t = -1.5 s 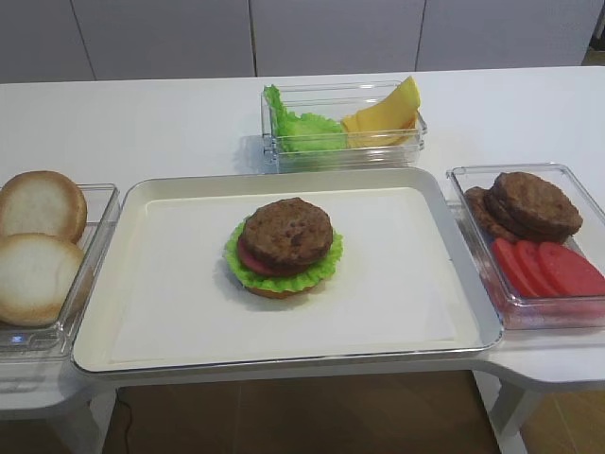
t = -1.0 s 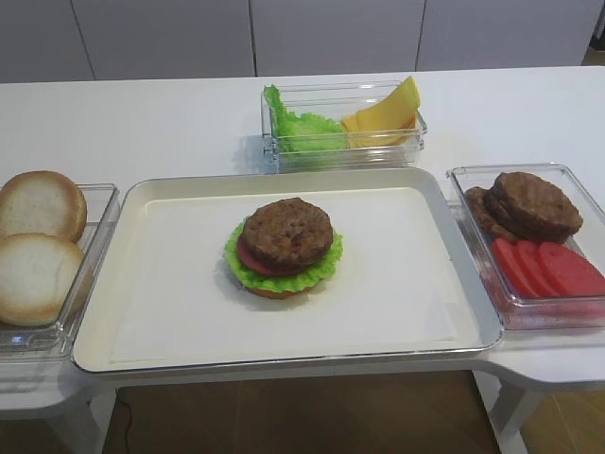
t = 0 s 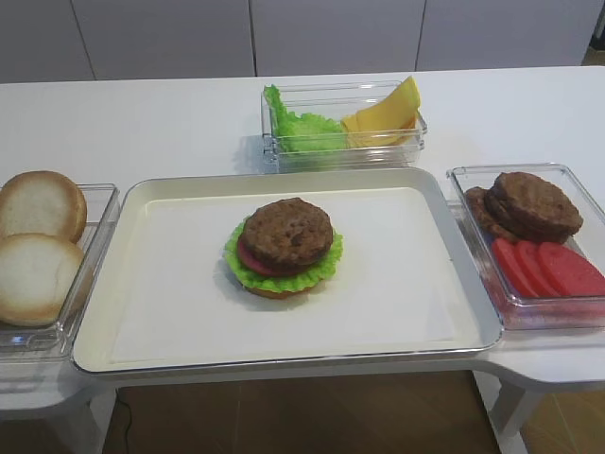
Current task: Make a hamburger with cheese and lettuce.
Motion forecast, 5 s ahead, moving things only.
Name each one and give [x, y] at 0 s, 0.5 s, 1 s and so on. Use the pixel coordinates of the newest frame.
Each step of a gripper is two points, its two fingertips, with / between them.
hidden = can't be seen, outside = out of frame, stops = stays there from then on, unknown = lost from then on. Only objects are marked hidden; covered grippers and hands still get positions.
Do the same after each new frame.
robot's right gripper: outside outside outside [508, 26]/[548, 40] [426, 39]/[456, 54] [404, 70]/[426, 82] [400, 76]/[413, 84] [402, 75]/[409, 80] [402, 75]/[409, 79] stops

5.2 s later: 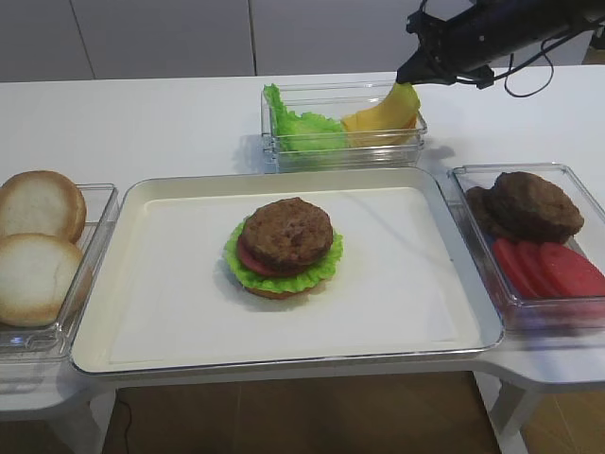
yellow cheese slice: [389, 113] [399, 94] [410, 75] [424, 57] [441, 40] [458, 32] [424, 92] [357, 155] [310, 170] [295, 188] [277, 217]
robot's right gripper: [400, 76]/[401, 77] [404, 65]/[404, 65] [411, 33]/[411, 33] [419, 2]/[419, 2] outside outside [431, 19]/[431, 20] [324, 91]/[324, 91] [274, 102]/[274, 103] [267, 129]/[267, 129] [247, 158]/[247, 158]

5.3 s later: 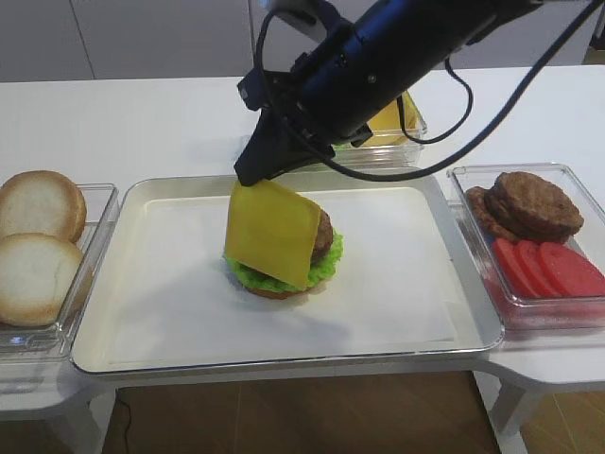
yellow cheese slice: [270, 233] [271, 237] [270, 245] [273, 237] [282, 232] [287, 224] [286, 226] [285, 231] stops
robot's right gripper: [244, 176]/[244, 176] [246, 187]/[246, 187] [249, 191]/[249, 191] [253, 176]/[253, 176] [272, 177]/[273, 177] [276, 168]/[276, 168] [279, 180]/[280, 180] [279, 179]/[281, 178] [276, 185]/[299, 177] [288, 163]/[329, 155] [412, 149]/[457, 140]

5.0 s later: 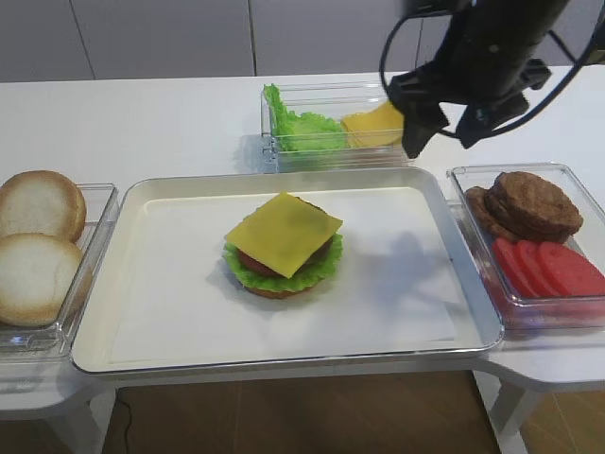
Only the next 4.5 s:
robot's right gripper: [412, 149]/[457, 140] [538, 128]/[594, 128] outside outside outside stops

